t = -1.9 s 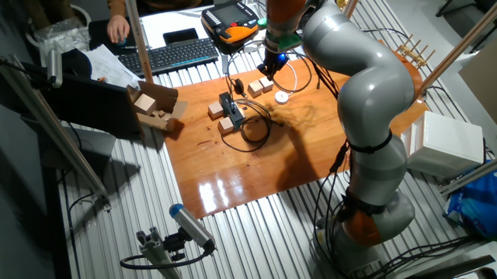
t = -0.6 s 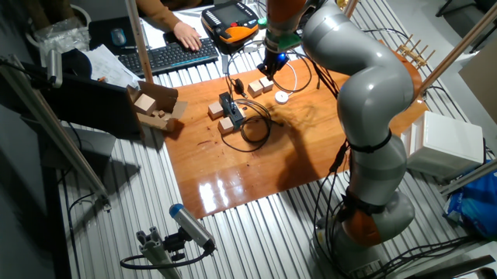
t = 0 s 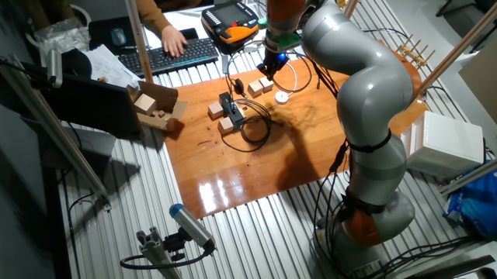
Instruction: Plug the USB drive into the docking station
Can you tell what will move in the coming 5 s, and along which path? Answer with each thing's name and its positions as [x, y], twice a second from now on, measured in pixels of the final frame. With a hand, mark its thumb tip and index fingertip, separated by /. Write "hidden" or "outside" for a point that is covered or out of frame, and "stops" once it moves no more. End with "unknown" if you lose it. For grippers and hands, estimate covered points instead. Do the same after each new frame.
human hand: [186, 43]/[182, 53] [203, 43]/[200, 50] [200, 38]/[198, 46] [197, 32]/[196, 42] [178, 29]/[177, 38] [147, 27]/[145, 33] [135, 26]/[132, 31] stops

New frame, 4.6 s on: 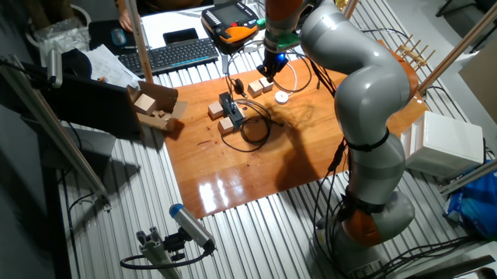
human hand: [135, 26]/[132, 31] [135, 26]/[132, 31] [135, 26]/[132, 31] [135, 26]/[132, 31] [135, 26]/[132, 31] [135, 26]/[132, 31] [135, 26]/[132, 31] [135, 26]/[132, 31] [135, 26]/[132, 31] [156, 21]/[153, 30] [174, 28]/[173, 37]

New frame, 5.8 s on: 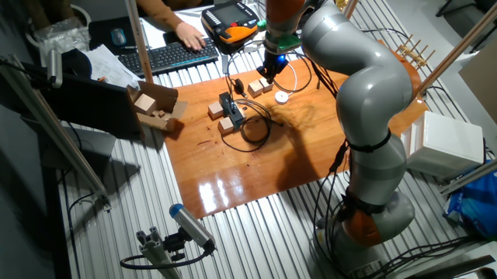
human hand: [203, 39]/[204, 47] [195, 31]/[194, 41] [157, 26]/[154, 34] [126, 33]/[121, 40] stops

